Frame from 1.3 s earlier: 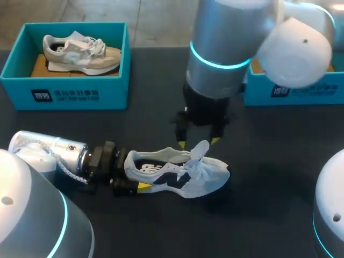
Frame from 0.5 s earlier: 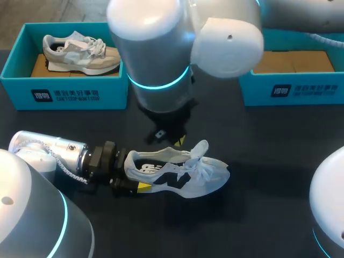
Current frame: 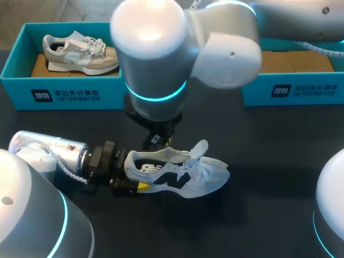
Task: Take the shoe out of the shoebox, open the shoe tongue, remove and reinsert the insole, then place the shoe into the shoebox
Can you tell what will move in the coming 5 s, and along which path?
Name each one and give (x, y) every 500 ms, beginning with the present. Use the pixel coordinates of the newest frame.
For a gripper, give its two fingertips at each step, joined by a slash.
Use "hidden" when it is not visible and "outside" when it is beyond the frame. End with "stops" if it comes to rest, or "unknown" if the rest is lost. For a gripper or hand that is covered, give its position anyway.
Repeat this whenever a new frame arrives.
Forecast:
robot's right gripper: (165, 143)/(165, 143) (156, 152)/(156, 152) (156, 147)/(156, 147) (143, 151)/(143, 151) (145, 154)/(145, 154) (153, 159)/(153, 159) (157, 162)/(157, 162) (161, 162)/(161, 162) (165, 163)/(165, 163) (154, 164)/(154, 164) (160, 167)/(160, 167)

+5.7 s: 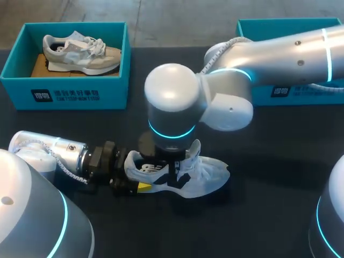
robot's right gripper: (173, 167)/(173, 165) (177, 172)/(177, 163) (176, 174)/(176, 164) (174, 175)/(174, 166) (174, 178)/(175, 171) (173, 180)/(173, 178) (172, 180)/(172, 179) (172, 177)/(172, 176) (174, 174)/(174, 172) (177, 171)/(177, 169) (172, 168)/(172, 160)

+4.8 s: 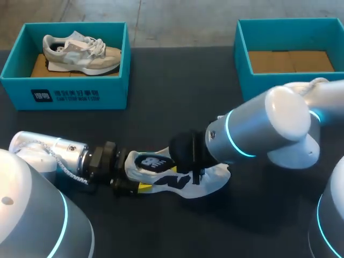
robot's right gripper: (175, 168)/(175, 165) (169, 167)/(169, 159) (166, 162)/(165, 154) (166, 153)/(165, 144) (160, 155)/(158, 147) (155, 153)/(154, 146) (156, 153)/(154, 141) (154, 153)/(153, 144) (153, 150)/(153, 150) (156, 143)/(156, 143) (158, 140)/(157, 132)

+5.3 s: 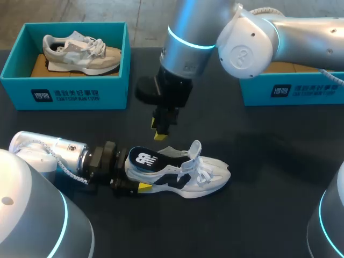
robot's right gripper: (158, 139)/(155, 129) (157, 142)/(153, 128) (156, 147)/(150, 134) (153, 153)/(148, 145) (151, 158)/(148, 152) (150, 162)/(147, 156) (152, 165)/(149, 159) (157, 167)/(153, 161) (156, 166)/(153, 161) (152, 166)/(150, 161) (150, 163)/(149, 161)

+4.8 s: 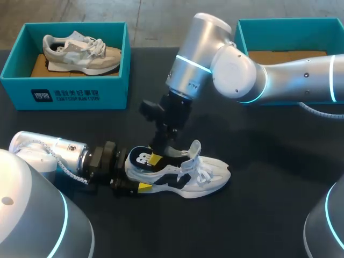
black insole: (176, 168) (176, 168) (171, 161) (163, 149) (160, 140) (161, 140) (155, 106) (159, 86) (165, 85) (170, 66) (192, 58)
robot's right gripper: (151, 164)/(149, 161) (149, 162)/(149, 162) (146, 152)/(146, 151) (144, 134)/(144, 133) (143, 118)/(142, 117) (144, 117)/(144, 116) (137, 87)/(137, 86) (145, 65)/(145, 64) (155, 60)/(155, 59) (162, 38)/(162, 37) (187, 26)/(187, 25)

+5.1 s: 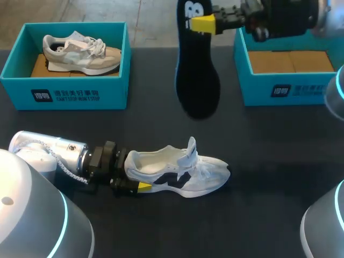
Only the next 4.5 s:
black insole: (197, 58) (223, 51) (240, 59) (259, 80) (267, 92) (266, 96) stops
robot's left gripper: (156, 164)/(151, 185) (156, 164)/(151, 185) (156, 164)/(151, 185) (156, 164)/(151, 185) (156, 164)/(151, 185) (156, 164)/(151, 185) (156, 162)/(150, 185) (151, 160)/(146, 184) (144, 159)/(140, 184) (138, 156)/(133, 181)
robot's right gripper: (193, 23)/(193, 22) (216, 15)/(216, 15) (232, 17)/(232, 16) (260, 43)/(260, 43) (268, 52)/(268, 52) (266, 58)/(266, 57) stops

